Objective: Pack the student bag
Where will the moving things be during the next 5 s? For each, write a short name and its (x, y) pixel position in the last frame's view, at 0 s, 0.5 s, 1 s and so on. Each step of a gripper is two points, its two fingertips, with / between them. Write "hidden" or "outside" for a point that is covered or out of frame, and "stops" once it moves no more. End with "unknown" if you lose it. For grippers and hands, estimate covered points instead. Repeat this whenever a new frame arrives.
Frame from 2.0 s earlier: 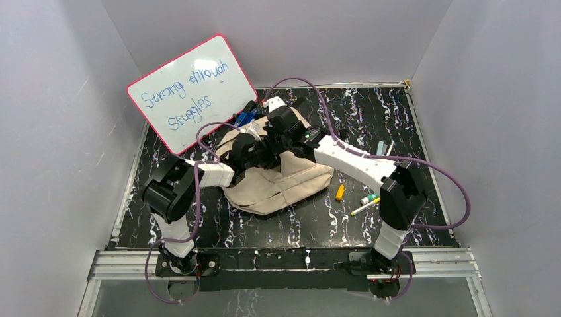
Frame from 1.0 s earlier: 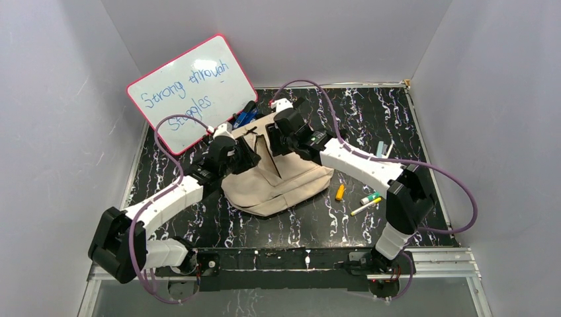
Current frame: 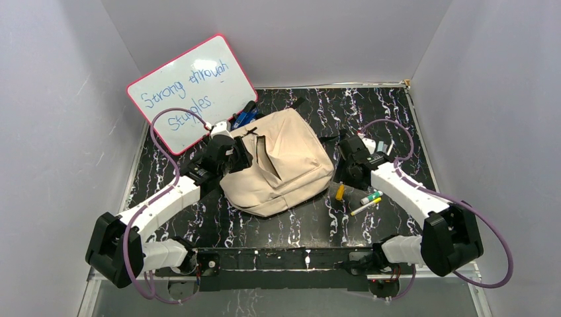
short orange highlighter: (340, 192) (340, 192) (340, 192) (343, 183) (308, 140) (287, 135) (285, 133) (284, 131) (278, 137) (257, 146) (243, 155)
robot's left gripper: (241, 159)/(252, 156) (242, 159)/(253, 156) (243, 160)/(254, 157) (245, 158)/(257, 155) (268, 151)/(278, 148) (274, 147)/(285, 145) (280, 144)/(289, 142) (286, 140)/(289, 139) (284, 140)/(288, 139) (258, 157)/(262, 155) (238, 166)/(243, 163)
robot's right gripper: (339, 181)/(355, 186) (335, 188)/(348, 192) (338, 192)/(344, 194) (341, 181)/(346, 183) (306, 139)/(309, 141) (285, 134)/(288, 135) (281, 134)/(284, 136) (280, 133)/(283, 134) (278, 128)/(288, 132) (279, 133)/(293, 133) (256, 157)/(275, 147)

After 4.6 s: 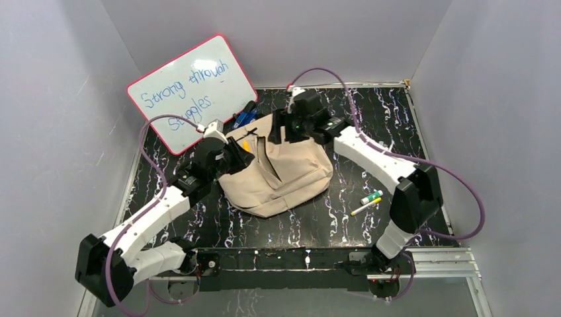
short orange highlighter: (247, 150) (241, 157) (242, 160) (257, 156) (269, 150) (274, 146) hidden hidden hidden hidden hidden
robot's left gripper: (249, 157)/(253, 155) (237, 168)/(242, 165) (240, 167)/(245, 165) (258, 164)/(263, 162) (271, 160)/(275, 158) (275, 152)/(279, 150) (278, 147)/(284, 145) (271, 148)/(281, 145) (258, 158)/(269, 155) (240, 157)/(252, 152) (240, 158)/(252, 153)
robot's right gripper: (269, 139)/(287, 136) (261, 159)/(279, 149) (272, 152)/(276, 149) (275, 149)/(275, 149) (277, 145)/(277, 145) (278, 145)/(278, 145) (279, 143)/(279, 143) (279, 143)/(279, 143) (274, 145)/(279, 144) (293, 145)/(309, 144) (350, 159)/(371, 170)

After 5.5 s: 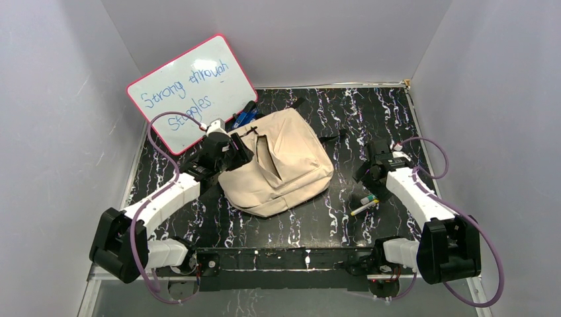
white pen with yellow cap: (366, 207) (366, 207) (366, 207) (364, 204) (362, 199) (349, 166) (298, 152) (280, 148) (274, 149) (268, 152) (242, 150)
green and white glue stick: (372, 197) (372, 197) hidden hidden (357, 187) (349, 181) (340, 175) stops
robot's left gripper: (241, 158)/(252, 153) (241, 159)/(253, 154) (241, 162)/(252, 157) (240, 163)/(252, 158) (240, 163)/(252, 158) (243, 156)/(255, 151) (263, 147)/(274, 141) (269, 146)/(279, 141) (274, 145)/(277, 143) (271, 147)/(274, 146) (239, 146)/(242, 144)
robot's right gripper: (360, 182)/(378, 197) (356, 193)/(373, 206) (356, 205)/(367, 213) (362, 211)/(364, 212) (359, 203)/(360, 204) (351, 169)/(352, 170) (291, 157)/(292, 157) (278, 154)/(279, 153) (273, 156)/(274, 156) (269, 152)/(277, 149) (259, 157)/(274, 148)

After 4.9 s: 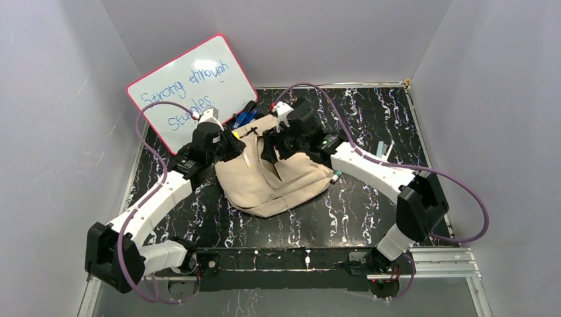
white pen with yellow cap: (242, 149) (239, 154) (241, 156) (251, 158) (261, 159) (265, 156) hidden hidden hidden hidden hidden
robot's left gripper: (242, 146)/(245, 144) (234, 155)/(237, 154) (242, 151)/(245, 149) (258, 146)/(260, 144) (261, 157)/(264, 156) (272, 158)/(274, 156) (273, 151)/(280, 147) (268, 153)/(277, 148) (262, 157)/(272, 152) (252, 155)/(263, 151) (241, 152)/(252, 149)
robot's right gripper: (262, 156)/(275, 148) (267, 160)/(279, 151) (277, 150)/(277, 150) (273, 152)/(273, 152) (274, 147)/(274, 147) (272, 147)/(272, 147) (273, 144)/(273, 144) (272, 143)/(272, 143) (269, 145)/(272, 144) (274, 143)/(283, 140) (337, 152)/(352, 156)

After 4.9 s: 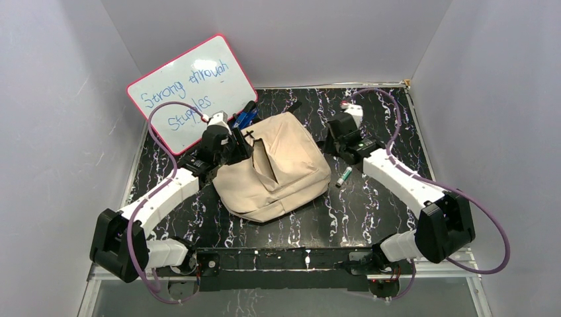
green and white glue stick: (344, 177) (344, 177) (344, 177) (345, 177) hidden (286, 134) (280, 134) (271, 135) (269, 133) (266, 134) (254, 144)
robot's left gripper: (241, 152)/(252, 148) (241, 153)/(253, 150) (241, 154)/(253, 150) (241, 154)/(253, 150) (246, 149)/(261, 144) (262, 137)/(275, 132) (266, 137)/(279, 132) (266, 136)/(276, 132) (269, 134)/(274, 132) (270, 134)/(273, 133) (253, 144)/(258, 142)
robot's right gripper: (328, 146)/(341, 148) (340, 171)/(353, 176) (339, 178)/(348, 182) (341, 181)/(345, 183) (339, 152)/(344, 153) (298, 141)/(301, 141) (278, 141)/(280, 141) (270, 146)/(273, 145) (269, 142)/(272, 141) (268, 142)/(272, 141) (272, 144)/(285, 141)

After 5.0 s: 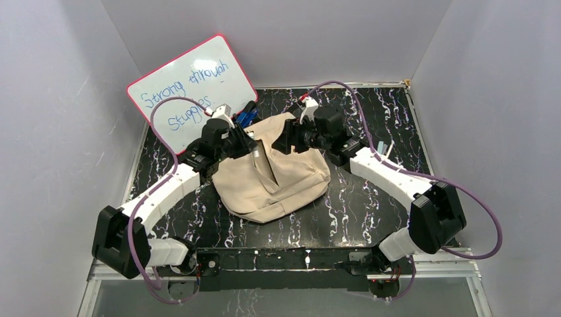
green and white glue stick: (253, 144) (240, 156) (239, 159) (246, 159) (254, 160) (261, 161) (266, 162) (266, 163) (264, 166) (262, 168) (260, 170)
robot's left gripper: (252, 144)/(256, 143) (234, 156)/(239, 154) (234, 157)/(239, 155) (251, 155)/(255, 153) (259, 153)/(263, 151) (263, 159)/(267, 157) (263, 163)/(270, 159) (250, 155)/(262, 150) (243, 162)/(255, 157) (247, 165)/(252, 163) (250, 165)/(252, 165)
robot's right gripper: (272, 145)/(285, 141) (258, 157)/(274, 147) (270, 159)/(275, 155) (273, 154)/(273, 154) (272, 150)/(272, 150) (271, 149)/(271, 149) (271, 147)/(271, 147) (272, 149)/(272, 149) (266, 160)/(267, 160) (261, 170)/(263, 168) (261, 170)/(262, 169)

